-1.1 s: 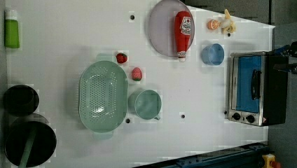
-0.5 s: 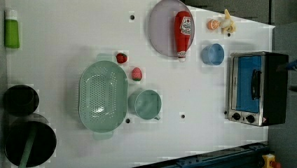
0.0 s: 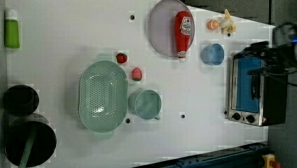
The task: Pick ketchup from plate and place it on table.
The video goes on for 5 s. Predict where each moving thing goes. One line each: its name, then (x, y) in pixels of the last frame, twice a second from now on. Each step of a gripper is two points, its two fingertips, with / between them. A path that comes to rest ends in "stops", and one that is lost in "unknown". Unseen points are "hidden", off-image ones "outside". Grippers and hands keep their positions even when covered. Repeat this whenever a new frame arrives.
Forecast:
red plush ketchup bottle: (183, 35) (183, 35) (183, 35) (183, 35) (183, 35) (184, 33) (189, 35) (198, 48) (207, 64) (216, 80) (216, 90)
black robot gripper: (233, 57)/(248, 73) (201, 60)/(216, 68) (190, 50)/(206, 56) (179, 40)/(194, 45) (171, 37)/(188, 41) (172, 34)/(188, 38) (179, 35)/(194, 38) (187, 48)/(202, 50) (196, 63)/(211, 64) (205, 78)/(219, 79) (209, 85)/(224, 87)

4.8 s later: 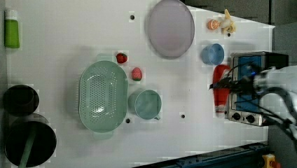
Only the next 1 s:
red plush ketchup bottle: (221, 89) (208, 92) (196, 95)
black robot gripper: (210, 87)/(225, 88) (207, 83)/(222, 87) (205, 79)/(219, 86)

